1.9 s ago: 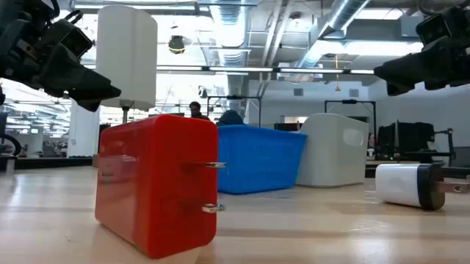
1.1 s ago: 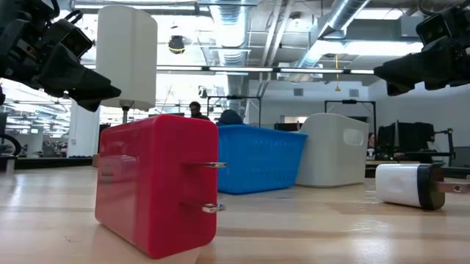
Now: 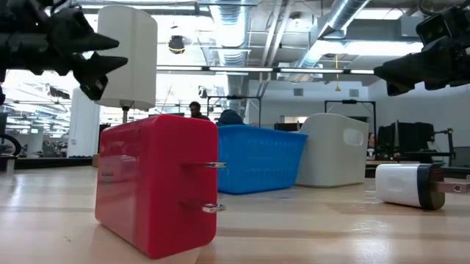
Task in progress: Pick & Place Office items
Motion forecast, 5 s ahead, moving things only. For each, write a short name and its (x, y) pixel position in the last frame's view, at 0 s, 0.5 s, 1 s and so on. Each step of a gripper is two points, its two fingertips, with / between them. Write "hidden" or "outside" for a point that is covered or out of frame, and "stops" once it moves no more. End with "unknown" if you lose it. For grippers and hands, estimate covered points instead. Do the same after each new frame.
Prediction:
robot's left gripper: (127, 63)/(119, 48) (128, 52)/(123, 32) (136, 82)/(136, 64) (142, 48)/(139, 30) (142, 35)/(136, 17) (137, 14)/outside outside outside outside outside outside
robot's right gripper: (384, 68)/(375, 73) (383, 68)/(375, 72) (386, 10)/(377, 19) outside outside outside outside outside outside outside outside

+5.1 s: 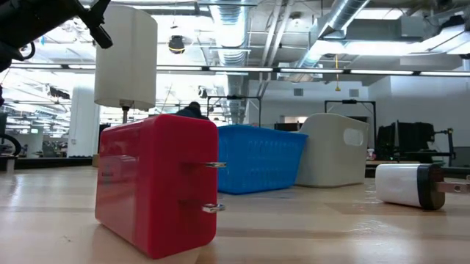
red box: hidden hidden hidden hidden hidden hidden hidden hidden (283, 40) (292, 87) (281, 126)
robot's right gripper: outside outside outside outside outside outside outside outside (269, 17)/(283, 38) (283, 94)/(297, 102) (273, 130)/(287, 134)

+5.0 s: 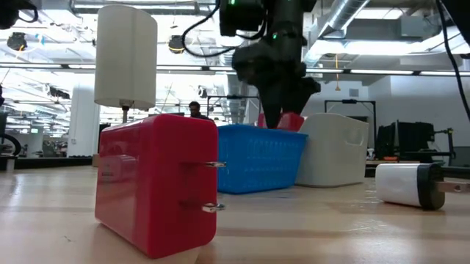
red box: (281, 126) (284, 143) hidden hidden hidden hidden hidden hidden hidden hidden hidden
robot's left gripper: outside outside outside outside outside outside outside outside (150, 45)/outside (182, 96)/(92, 77) (184, 131)/(81, 126)
robot's right gripper: (273, 130)/(287, 134) (281, 148)/(295, 148) (283, 153)/(298, 152) (287, 152)/(302, 149) (288, 149)/(303, 146) (269, 69)/(287, 80) outside outside outside outside outside

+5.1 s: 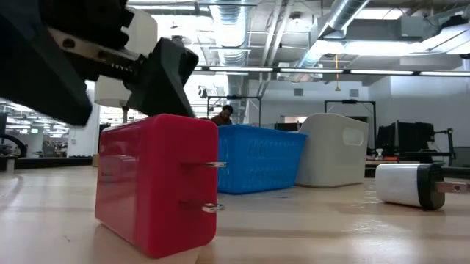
red wall charger: (156, 185) (156, 185) (156, 185) (158, 183) (252, 32) (282, 32) (290, 81) (283, 103) (291, 113) (293, 119) (293, 124)
robot's left gripper: (185, 138)/(81, 137) (187, 149)/(91, 151) (162, 158)/(83, 160) (153, 159)/(106, 158) outside (259, 42)/(263, 30) (283, 76)/(290, 69) (267, 101)/(277, 97) (276, 112)/(288, 105) (292, 122)/(304, 112) (289, 125)/(302, 114)

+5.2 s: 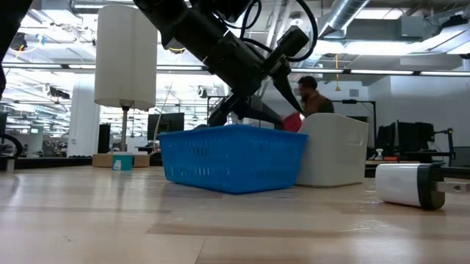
small teal and white box: hidden hidden hidden hidden hidden hidden hidden hidden hidden (67, 80) (148, 90)
robot's left gripper: (287, 124)/(302, 113) (298, 104)/(310, 91) outside outside (15, 21)/outside outside outside outside outside (95, 94)/(81, 76) (245, 56)/(249, 45)

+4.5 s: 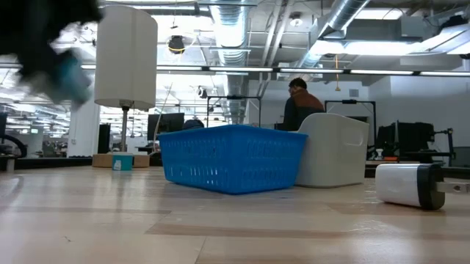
small teal and white box: (67, 80) (148, 90) (230, 100) (278, 106) hidden hidden hidden hidden hidden hidden hidden
white and black wall charger: (411, 186) (411, 186) (411, 186) (411, 186) (411, 186) (411, 186) (411, 186) (411, 186) (394, 184) (376, 153) (428, 160)
blue plastic basket: (232, 158) (232, 158) (232, 158) (232, 158) (232, 158) (232, 158) (232, 158) (232, 158) (232, 158) (208, 158) (189, 157)
robot's left gripper: (95, 94)/(81, 76) (245, 56)/(249, 45) (284, 108)/(293, 101) (280, 118)/(294, 109) (274, 1)/outside outside outside outside outside outside outside
robot's right gripper: outside outside outside outside outside outside (435, 107)/(459, 129) (398, 177)/(425, 180) (408, 185)/(420, 185) (411, 66)/(417, 74) outside

